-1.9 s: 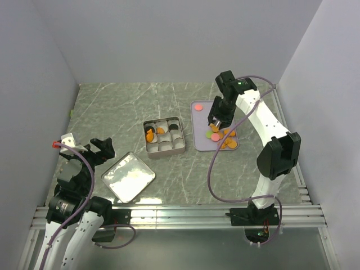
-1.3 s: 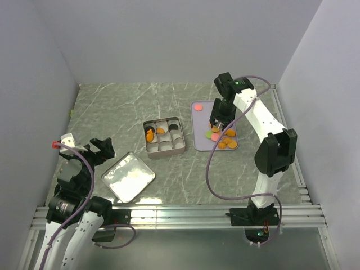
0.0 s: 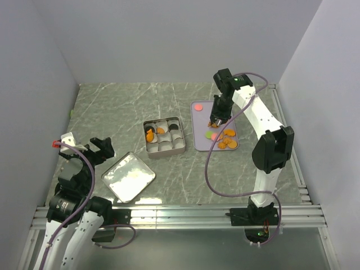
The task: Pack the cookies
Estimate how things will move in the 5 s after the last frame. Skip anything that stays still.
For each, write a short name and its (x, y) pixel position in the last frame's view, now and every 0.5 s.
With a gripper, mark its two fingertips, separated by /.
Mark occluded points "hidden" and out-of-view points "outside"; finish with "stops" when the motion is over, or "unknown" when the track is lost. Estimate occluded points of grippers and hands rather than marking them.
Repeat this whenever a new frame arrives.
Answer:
metal tongs: (216, 121) (193, 126) (173, 131) (173, 134) (172, 136) (171, 137) (171, 136) (173, 134) (197, 126) (214, 121) (215, 122)
round orange cookie: (213, 124) (186, 127) (164, 131) (164, 134) (165, 136) (164, 137) (163, 137) (165, 137) stops
robot's right gripper: (212, 124)/(217, 126) (182, 132)/(186, 132) (170, 136)/(174, 136) (171, 139)/(175, 140) (170, 140)/(174, 141) (169, 139)/(173, 140) (168, 138)/(172, 139) (169, 137)/(176, 138) (190, 120)/(198, 122) (215, 125)/(224, 128) (214, 128)/(224, 131)

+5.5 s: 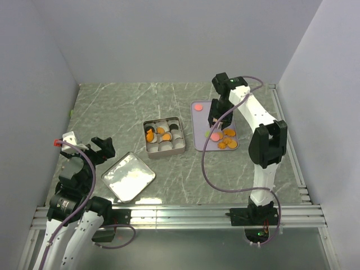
metal tongs: (217, 122) (216, 120) (214, 118) (193, 123) (183, 128) (183, 130) (183, 131) (183, 131) (185, 132) (185, 129) (178, 122)
round orange cookie: (215, 124) (214, 122) (210, 120) (184, 126) (173, 131) stops
robot's right gripper: (212, 127)/(222, 129) (213, 125)/(220, 127) (211, 120)/(217, 122) (188, 127)/(194, 129) (179, 130)/(186, 133) (180, 133)/(187, 135) (180, 133)/(188, 135) (180, 133)/(189, 136) (184, 136)/(193, 139) (184, 128)/(193, 131) (175, 125)/(183, 128)

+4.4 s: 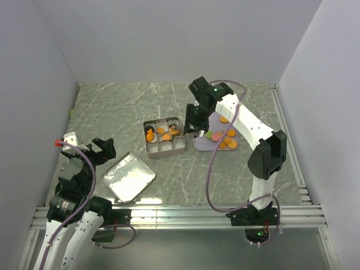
metal tongs: (187, 131) (179, 122) (178, 126) (181, 129) (188, 128) (210, 123) (226, 119) (227, 121) stops
robot's right gripper: (185, 134)/(194, 136) (176, 123)/(184, 126) (176, 132)/(184, 134) (178, 132)/(185, 135) (179, 129)/(186, 131) (193, 123)/(200, 125) (223, 123)/(232, 127) (226, 123)/(236, 126) (224, 121)/(233, 124) (222, 127)/(230, 129) (222, 126)/(231, 129)

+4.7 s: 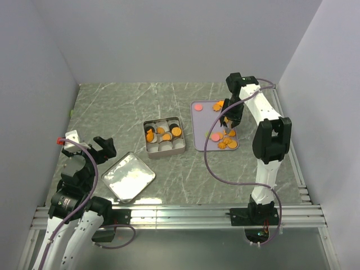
metal tongs: (228, 125) (226, 121) (224, 117) (222, 113) (188, 124) (169, 137) (165, 146) (165, 145) (167, 141) (177, 130) (200, 131)
round orange cookie: (227, 120) (223, 118) (219, 115) (215, 113) (174, 124) (153, 137) (149, 147) (151, 148) (151, 148) (155, 149) (156, 149)
robot's right gripper: (222, 126)/(230, 129) (222, 126)/(231, 129) (222, 128)/(229, 130) (220, 117)/(226, 120) (186, 125)/(192, 127) (166, 143)/(172, 144) (166, 151)/(172, 153) (164, 150)/(171, 152) (161, 145)/(171, 147) (168, 136)/(179, 138) (212, 136)/(224, 140)

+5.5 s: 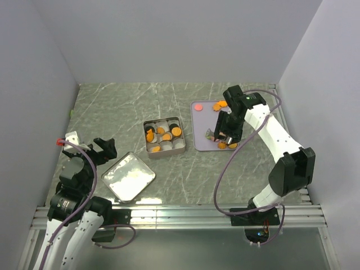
metal tongs: (219, 137) (217, 137) (219, 134) (211, 129) (194, 130) (179, 140) (177, 140) (178, 137) (189, 128) (210, 133) (211, 135)
round pink cookie: (215, 137) (215, 137) (214, 135) (203, 129) (183, 130) (167, 143) (165, 145) stops
robot's right gripper: (216, 140)/(227, 144) (214, 140)/(226, 143) (215, 141)/(222, 143) (213, 128)/(219, 130) (184, 135)/(191, 137) (178, 146)/(184, 147) (175, 148)/(183, 149) (172, 144)/(182, 145) (189, 131)/(199, 134) (210, 139)/(220, 142) (208, 140)/(219, 142)

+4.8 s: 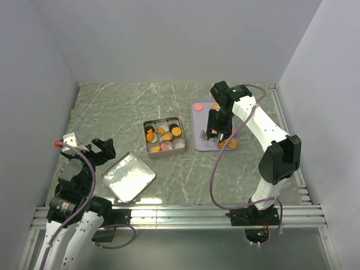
metal tongs: (212, 136) (210, 135) (211, 135) (208, 127) (196, 130) (190, 135) (188, 141) (191, 136) (222, 124) (250, 124) (251, 143)
round green cookie: (207, 134) (207, 134) (206, 135) (202, 127) (187, 130) (179, 136) (178, 143) (176, 145) stops
robot's right gripper: (209, 139)/(219, 142) (207, 140)/(218, 142) (208, 140)/(215, 142) (206, 130)/(213, 132) (195, 127)/(201, 129) (186, 144)/(193, 146) (185, 145)/(193, 147) (187, 142)/(196, 145) (221, 122)/(230, 126) (250, 124)/(258, 130) (249, 142)/(257, 147)

